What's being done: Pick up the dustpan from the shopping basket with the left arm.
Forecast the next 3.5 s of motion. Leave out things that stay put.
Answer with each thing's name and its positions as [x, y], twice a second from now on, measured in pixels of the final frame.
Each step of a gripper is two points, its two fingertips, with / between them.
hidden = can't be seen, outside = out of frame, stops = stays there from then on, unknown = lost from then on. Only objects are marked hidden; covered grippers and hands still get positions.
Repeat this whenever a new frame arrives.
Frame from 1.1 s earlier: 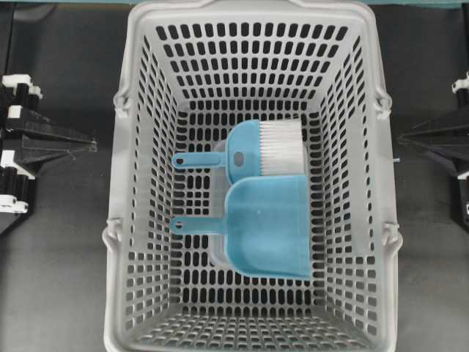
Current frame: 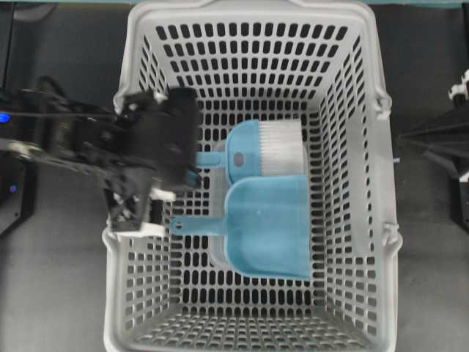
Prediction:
blue dustpan: [255, 227] [255, 227] [255, 227] [254, 227] [253, 193] [253, 180] [253, 183] [254, 186]
left gripper: [195, 145]/[195, 180] [201, 183]/[198, 219] [204, 207]/[200, 238] [203, 210]/[199, 229] [193, 176]/[191, 196] [191, 161]/[190, 184] [195, 162]/[193, 188] [198, 163]/[196, 191]
right gripper: [399, 134]/[399, 140] [398, 137]/[398, 142] [397, 139]/[397, 144] [395, 140]/[395, 146] [401, 139]/[401, 145] [403, 142]/[403, 148] [401, 148]/[401, 154] [400, 153]/[400, 159]

